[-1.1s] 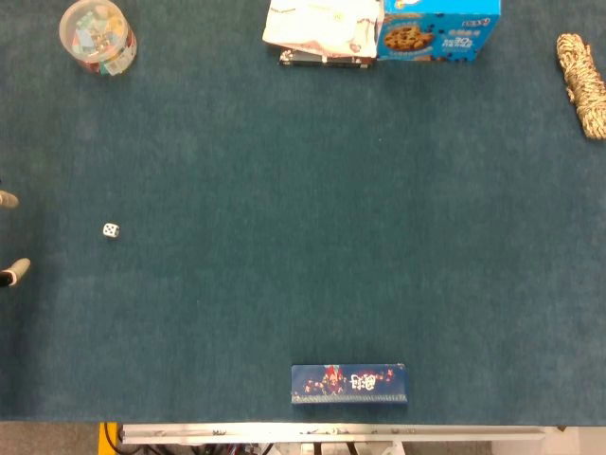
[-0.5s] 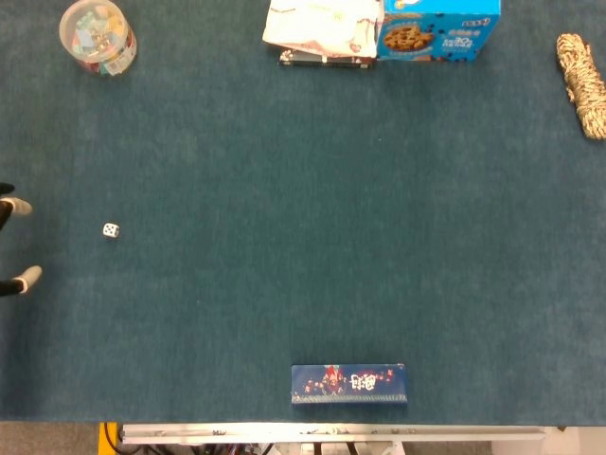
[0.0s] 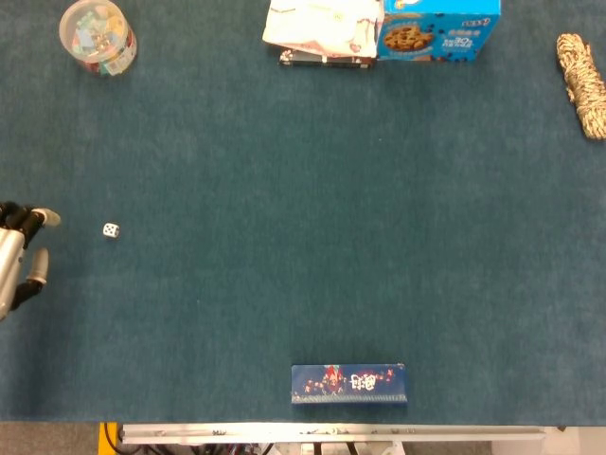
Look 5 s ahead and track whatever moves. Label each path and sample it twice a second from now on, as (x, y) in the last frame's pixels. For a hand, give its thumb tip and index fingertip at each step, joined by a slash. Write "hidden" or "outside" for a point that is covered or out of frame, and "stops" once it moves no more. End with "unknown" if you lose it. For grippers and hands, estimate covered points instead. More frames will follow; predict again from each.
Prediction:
small white die: (111, 230) (111, 230) (111, 230) (111, 230) (111, 230) (111, 230) (111, 230) (111, 230) (114, 226) (119, 221) (119, 218)
five-fingered robot hand: (44, 250)/(59, 222) (58, 257)/(86, 246) (74, 256)/(105, 254) (84, 254)/(114, 250) (84, 247)/(111, 245) (84, 244)/(111, 244) (83, 243)/(108, 245) (82, 241)/(107, 244) (86, 236)/(111, 237) (95, 229)/(120, 230) (100, 228)/(124, 230)

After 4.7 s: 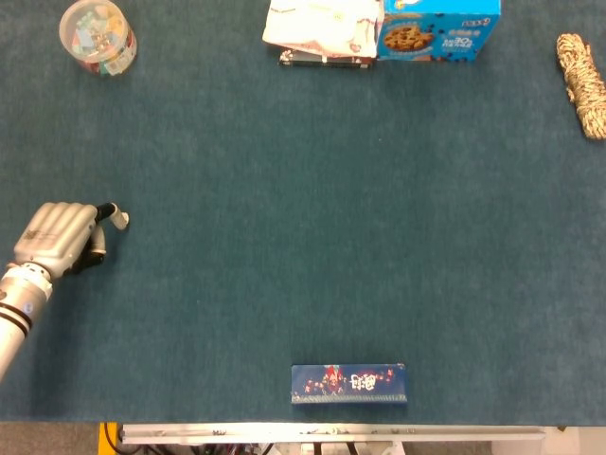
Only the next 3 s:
small white die: (120, 219) (118, 217) (116, 216) (114, 215) (114, 210) (110, 205) (108, 204)
five-fingered robot hand: (98, 227)/(123, 227) (101, 230)/(125, 231) (98, 229)/(121, 231) (95, 225)/(117, 228) (97, 218)/(118, 220) (94, 211)/(115, 212) (91, 212)/(115, 209)

